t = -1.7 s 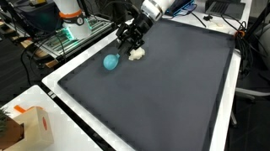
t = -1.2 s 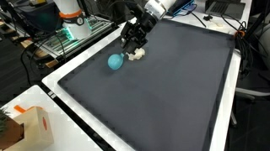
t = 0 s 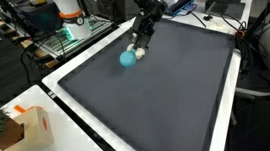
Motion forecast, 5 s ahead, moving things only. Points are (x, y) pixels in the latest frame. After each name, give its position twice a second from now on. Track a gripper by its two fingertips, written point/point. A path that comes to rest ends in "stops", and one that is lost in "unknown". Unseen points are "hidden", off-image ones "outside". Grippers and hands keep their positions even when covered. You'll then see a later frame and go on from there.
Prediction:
blue measuring scoop: (128, 58) (135, 54) (138, 48) (140, 40) (143, 33) (144, 27) (146, 24) (147, 24) (143, 26) (141, 31) (139, 35)
gripper: (134, 44)/(138, 47) (139, 39)/(142, 41) (142, 33)/(145, 34) (142, 24)/(144, 24) (142, 18)/(145, 16) (142, 14)/(144, 11) (141, 15)/(143, 8) (140, 19)/(140, 10) (135, 23)/(134, 14) (131, 29)/(131, 19) (130, 36)/(131, 26)

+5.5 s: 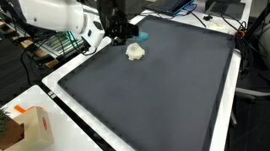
blue measuring scoop: (141, 36) (143, 32) (143, 29) (142, 23) (139, 14) (134, 9) (128, 8) (123, 7) (121, 7) (122, 10) (124, 21)
gripper: (131, 37)/(132, 27) (133, 35)/(133, 24) (132, 33)/(133, 21) (130, 26)/(132, 13) (125, 13)/(130, 0) (121, 2)/outside outside outside outside outside (112, 16)/(119, 5)

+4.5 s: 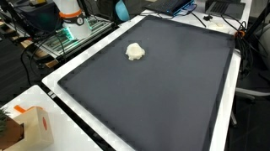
blue measuring scoop: (122, 10) (124, 21) (124, 21) (123, 27) (127, 35) (129, 40) (132, 44) (133, 46) stops
gripper: outside (112, 16)/(120, 6) (115, 21)/(119, 9) (115, 29)/(116, 18) (118, 39)/(120, 28) (119, 48)/(120, 38) (124, 48)/(125, 39) (125, 52)/(127, 43) (125, 53)/(128, 44) stops

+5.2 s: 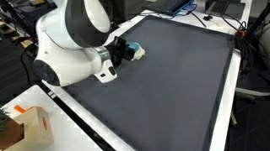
blue measuring scoop: (132, 47) (132, 47) (132, 43) (131, 39) (132, 32) (133, 26) (134, 20) (131, 21) (129, 22) (128, 29) (128, 38)
gripper: (124, 54)/(127, 46) (125, 54)/(127, 45) (125, 52)/(127, 43) (124, 44)/(125, 34) (126, 31)/(128, 20) (129, 20)/(134, 8) (125, 14)/(133, 5) (123, 13)/(131, 6) (123, 10)/(131, 4) (123, 10)/(131, 5) (124, 14)/(133, 12)

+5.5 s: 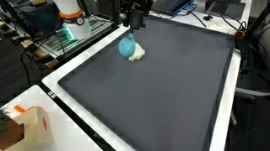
blue measuring scoop: (127, 46) (118, 58) (114, 63) (116, 65) (119, 65) (121, 64) (125, 63) (128, 61) (131, 59) (138, 51) (144, 41)
gripper: (126, 28)/(136, 30) (119, 41)/(130, 45) (117, 50)/(127, 54) (120, 53)/(128, 57) (123, 53)/(130, 57) (126, 52)/(132, 55) (128, 51)/(134, 54) (134, 51)/(138, 52) (135, 48)/(138, 48) (136, 39)/(139, 38) (140, 29)/(142, 27)

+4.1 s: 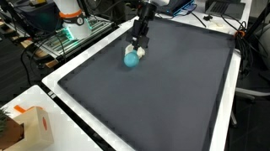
blue measuring scoop: (132, 59) (138, 49) (145, 40) (152, 31) (155, 25) (150, 27) (148, 30) (146, 34) (143, 37) (142, 38) (142, 38)
gripper: (135, 47)/(138, 47) (136, 38)/(139, 37) (141, 28)/(143, 25) (149, 22)/(150, 17) (150, 18)/(150, 11) (143, 24)/(144, 15) (141, 29)/(142, 20) (140, 34)/(141, 25) (138, 38)/(139, 29) (136, 41)/(137, 32) (137, 41)/(138, 31)

